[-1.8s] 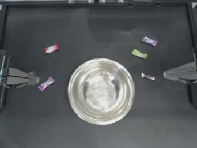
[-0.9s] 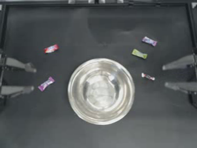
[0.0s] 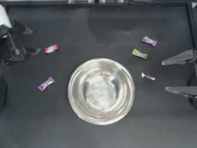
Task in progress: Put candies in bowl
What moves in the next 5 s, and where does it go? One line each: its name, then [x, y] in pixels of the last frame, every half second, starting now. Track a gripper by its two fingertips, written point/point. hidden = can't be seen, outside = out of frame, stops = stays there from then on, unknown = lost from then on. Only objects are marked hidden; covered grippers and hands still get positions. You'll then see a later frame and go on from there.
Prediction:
red wrapped candy: [51, 49] [51, 49] [51, 49] [51, 49] [51, 49] [51, 49] [52, 45] [67, 42] [80, 57] [93, 73] [101, 82]
left gripper: [32, 32]/[40, 50] [39, 33]/[46, 48] [43, 35]/[50, 51] [47, 38]/[54, 54] [50, 43]/[54, 53] [50, 45]/[53, 51] [51, 43]/[53, 48] [67, 41]/[68, 45] [80, 53]/[80, 63] [92, 65]/[92, 82] [95, 69]/[94, 90]

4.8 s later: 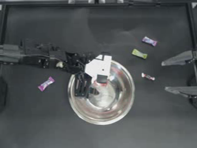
left gripper: [100, 73]/[99, 93] [87, 63]/[85, 85] [73, 52]/[71, 76] [42, 53]/[42, 77] [38, 54]/[38, 78] [39, 56]/[39, 79] stops
right gripper: [162, 64]/[165, 89] [161, 64]/[165, 89] [161, 64]/[165, 89] [163, 65]/[167, 89] [162, 49]/[161, 70] [168, 25]/[162, 44] [166, 17]/[159, 33] [161, 21]/[155, 34] [156, 27]/[152, 39] [153, 34]/[147, 46] [151, 36]/[145, 47]

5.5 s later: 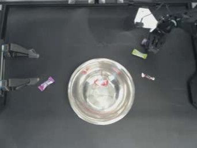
purple and white wrapped candy: [148, 43] [149, 40] [141, 42] [127, 49] [110, 66] [104, 78] [102, 87] [100, 96] [100, 99] stops
left gripper: [39, 56]/[39, 79] [40, 57]/[40, 80] [41, 57]/[41, 80] [41, 57]/[41, 80] [41, 57]/[41, 79] [40, 56]/[41, 79] [40, 56]/[40, 79] [40, 56]/[40, 78] [39, 56]/[40, 78] [38, 56]/[39, 77] [31, 53]/[35, 71]
right gripper: [149, 41]/[147, 46] [150, 38]/[148, 43] [142, 40]/[140, 45] [127, 47]/[125, 52] [110, 64]/[109, 69] [105, 65]/[105, 74] [105, 61]/[106, 76] [105, 57]/[107, 77] [123, 50]/[124, 73] [148, 48]/[148, 71] [156, 48]/[156, 72]

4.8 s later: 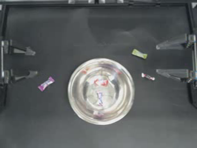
magenta wrapped candy: [46, 84] [46, 84] [46, 84] [46, 84] [46, 84] [46, 84] [46, 84] [48, 82] [50, 76] [54, 69] [81, 70]
left gripper: [35, 53]/[37, 73] [23, 53]/[31, 68] [28, 65]/[35, 80] [35, 68]/[42, 82] [38, 72]/[45, 85] [41, 76]/[48, 88] [44, 80]/[50, 89] [46, 80]/[49, 84] [49, 74]/[52, 78] [53, 67]/[56, 71] [80, 68]/[82, 72]

